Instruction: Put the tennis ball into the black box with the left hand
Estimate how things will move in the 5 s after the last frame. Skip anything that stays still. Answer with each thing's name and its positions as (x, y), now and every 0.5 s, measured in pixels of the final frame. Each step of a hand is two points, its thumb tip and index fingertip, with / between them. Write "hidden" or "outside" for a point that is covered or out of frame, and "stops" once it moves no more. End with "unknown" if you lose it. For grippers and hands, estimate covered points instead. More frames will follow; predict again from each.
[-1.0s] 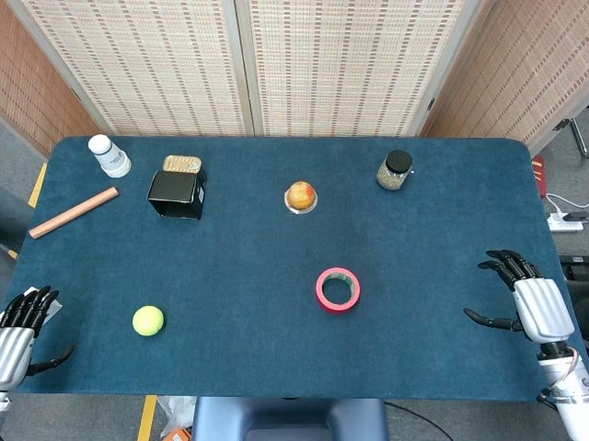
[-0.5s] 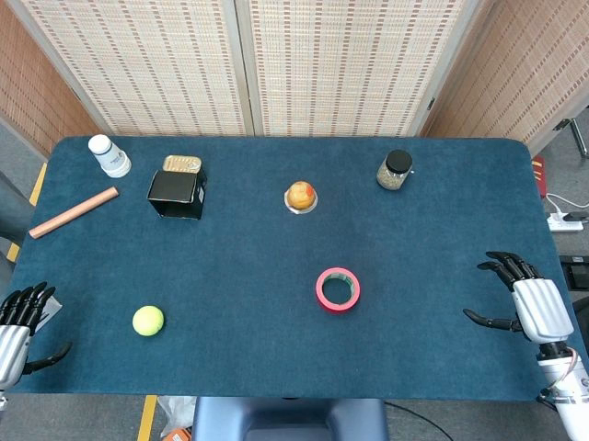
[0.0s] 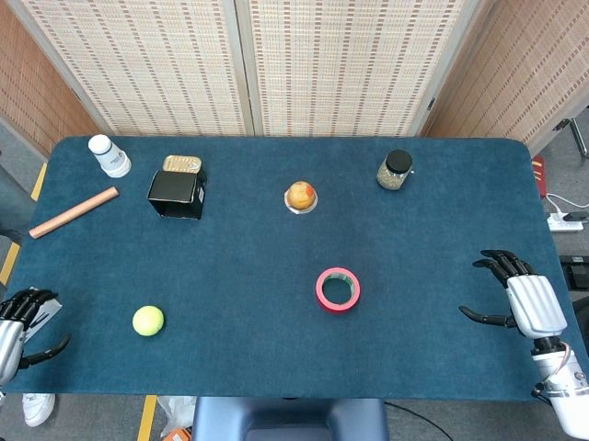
yellow tennis ball: (148, 321) (148, 321) (148, 321) (148, 321) (148, 321) (148, 321) (149, 315) (152, 298) (161, 281) (171, 273) (182, 263)
left robot hand: (69, 335)/(57, 294) (72, 360)/(65, 352) (100, 375)/(94, 379) (137, 373)/(130, 378) (165, 368)/(158, 373) (173, 356)/(166, 361) (172, 341)/(166, 345) (175, 320)/(168, 324) (176, 303)/(169, 307) (180, 292)/(174, 295) (194, 284)/(186, 287)

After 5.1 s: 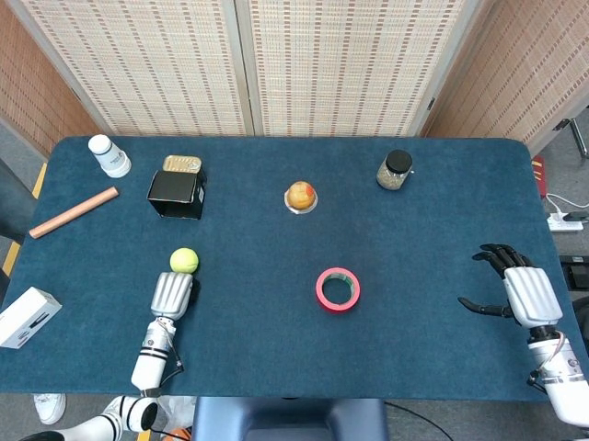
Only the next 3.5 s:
yellow tennis ball: (184, 261) (183, 254) (183, 239) (181, 220) (177, 198) stops
left robot hand: (197, 283)/(189, 286) (198, 272)/(190, 275) (197, 257)/(190, 259) (206, 251)/(198, 241) (209, 251)/(202, 216) (189, 262)/(180, 225) (106, 298)/(90, 255) (58, 334)/(46, 295)
right robot hand: (458, 298)/(472, 257) (458, 298)/(472, 258) (459, 297)/(472, 257) (459, 297)/(473, 257) (458, 297)/(472, 257) (459, 298)/(473, 257) (458, 306)/(470, 263) (454, 312)/(466, 268)

